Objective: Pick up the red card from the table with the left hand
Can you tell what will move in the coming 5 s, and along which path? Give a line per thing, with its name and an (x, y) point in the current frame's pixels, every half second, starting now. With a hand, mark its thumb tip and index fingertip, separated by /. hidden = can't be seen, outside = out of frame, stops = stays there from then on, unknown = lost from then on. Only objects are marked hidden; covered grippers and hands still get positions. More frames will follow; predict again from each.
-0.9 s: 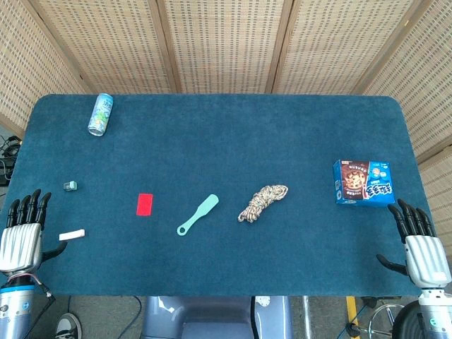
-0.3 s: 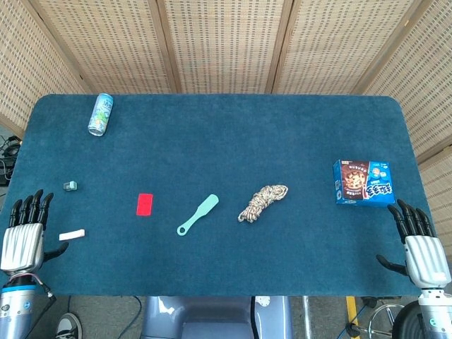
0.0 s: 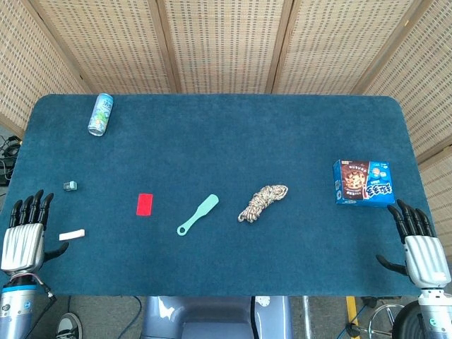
left robot hand: (68, 244)/(52, 194) (71, 244)/(57, 195) (102, 233)/(99, 185) (129, 223)/(132, 181) (142, 217)/(148, 179) (146, 216)/(153, 179) (148, 213)/(156, 179) (150, 211)/(158, 179) (145, 211)/(150, 191) (147, 214)/(151, 191) (146, 217)/(149, 194)
right robot hand: (376, 256)/(388, 206) (377, 256)/(389, 206) (376, 256)/(389, 206) (378, 254)/(392, 205) (380, 253)/(394, 204) (381, 253)/(396, 203) stops

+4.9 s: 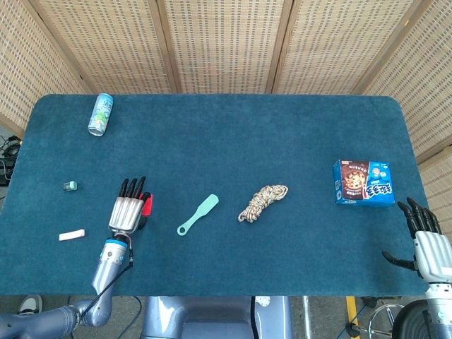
red card: (145, 204) (145, 204) (145, 203) (145, 203) (145, 203) (145, 202) (145, 201) (145, 200) (145, 197) (148, 187) (162, 180)
left robot hand: (145, 218)/(149, 194) (146, 216)/(150, 194) (145, 213)/(149, 197) (144, 214)/(147, 201) (143, 213)/(145, 204) (143, 210)/(145, 205) (143, 209)/(145, 204) (143, 204)/(145, 199) (143, 196)/(145, 191) (146, 183)/(148, 178) (158, 178)/(160, 173)

